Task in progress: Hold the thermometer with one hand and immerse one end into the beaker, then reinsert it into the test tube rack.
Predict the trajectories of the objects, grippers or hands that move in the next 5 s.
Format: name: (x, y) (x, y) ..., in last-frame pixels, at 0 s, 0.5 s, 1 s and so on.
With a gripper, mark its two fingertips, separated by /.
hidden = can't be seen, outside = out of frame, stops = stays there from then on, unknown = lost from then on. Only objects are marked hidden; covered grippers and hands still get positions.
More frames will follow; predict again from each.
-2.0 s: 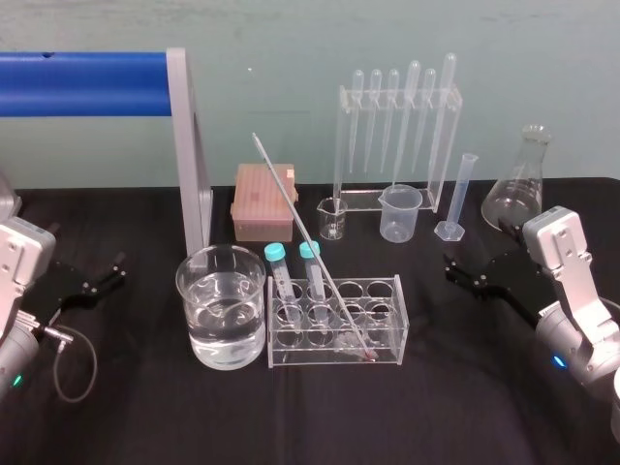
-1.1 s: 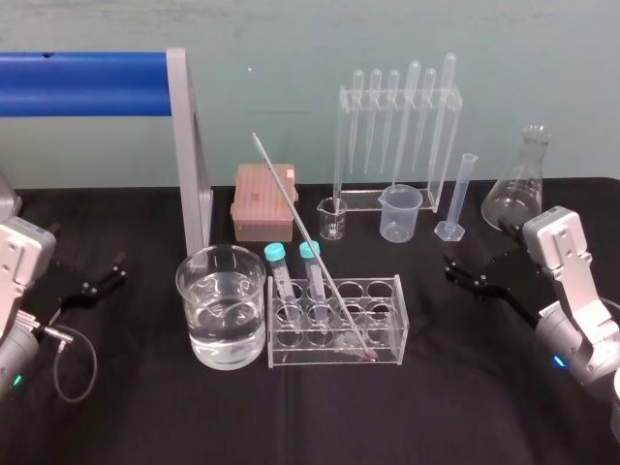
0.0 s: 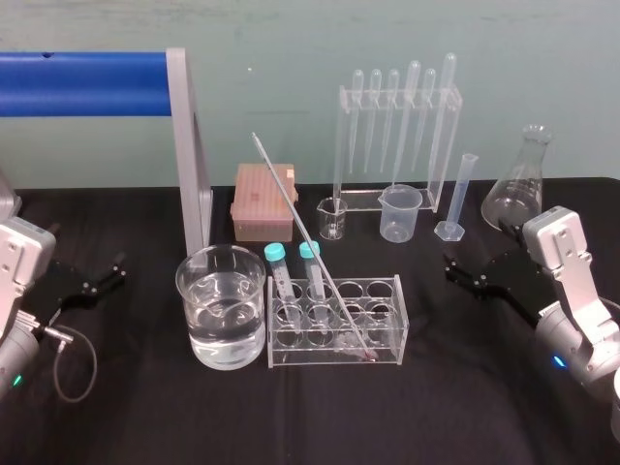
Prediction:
glass thermometer: (313, 247) (313, 247) (313, 247) (313, 247) (313, 247) (313, 247) (313, 247) (312, 247) (309, 247) (320, 191) (334, 130)
robot's right gripper: (445, 248)/(497, 220) (427, 239)/(473, 211) (330, 254)/(361, 213) (262, 226)/(299, 191) (249, 220)/(286, 182) (251, 218)/(288, 181) (258, 210)/(279, 189) (270, 202)/(275, 198) (271, 200)/(274, 197) (293, 140)/(297, 137) (322, 68)/(325, 65)

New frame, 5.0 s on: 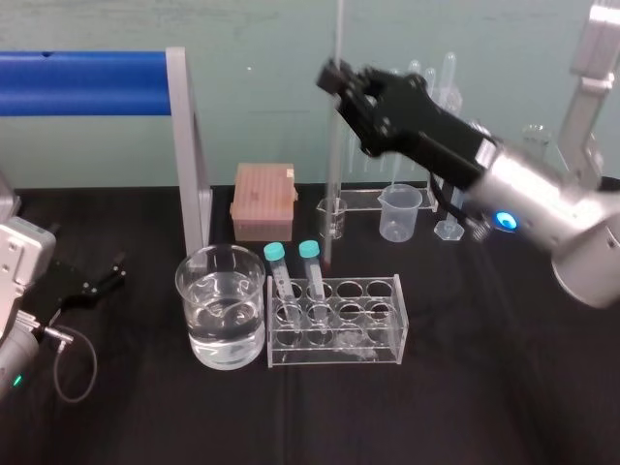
glass thermometer: (334, 130) (245, 105) (206, 179) (201, 224) stops
robot's right gripper: (322, 68)/(325, 65) (216, 24)/(219, 20) (182, 133)/(184, 130) (177, 173)/(179, 170) stops

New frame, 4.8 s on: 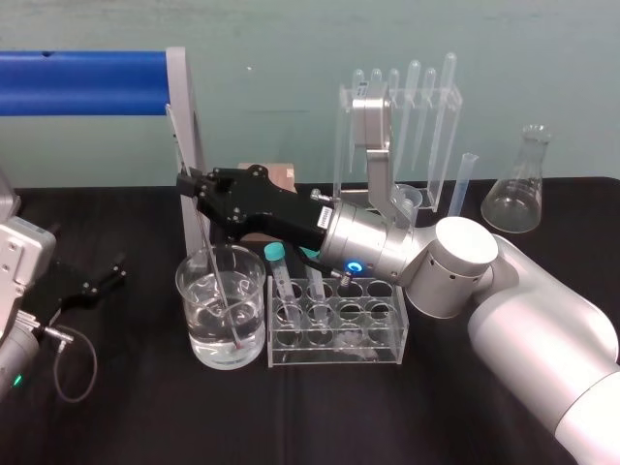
glass thermometer: (203, 226) (203, 228) (203, 229) (205, 229) (206, 229) (206, 229) (230, 147) (291, 104) (353, 158) (347, 192) (336, 213)
robot's right gripper: (177, 177)/(179, 174) (177, 178)/(180, 175) (177, 179)/(179, 176) (178, 180)/(180, 177) (180, 179)/(182, 175) (180, 180)/(183, 176) (181, 125)/(183, 122) (295, 3)/outside (344, 120)/(346, 117) (330, 138)/(333, 135) (313, 172)/(316, 169)

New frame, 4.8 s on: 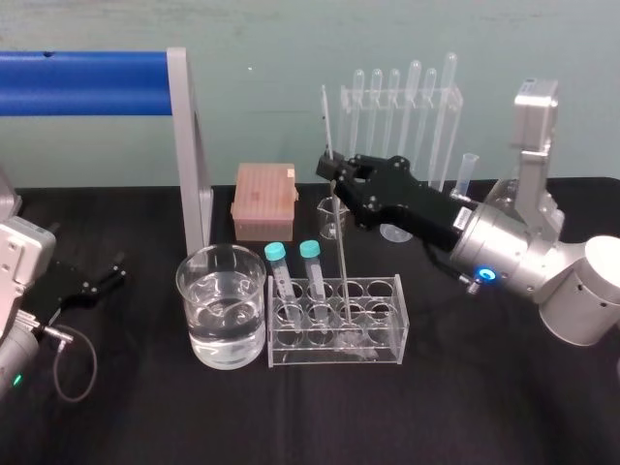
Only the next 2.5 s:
glass thermometer: (337, 207) (333, 222) (329, 237) (317, 243) stops
robot's right gripper: (319, 159)/(322, 156) (306, 183)/(308, 181) (303, 185)/(306, 182) (292, 190)/(309, 173) (326, 168)/(361, 139) (438, 253)/(486, 234)

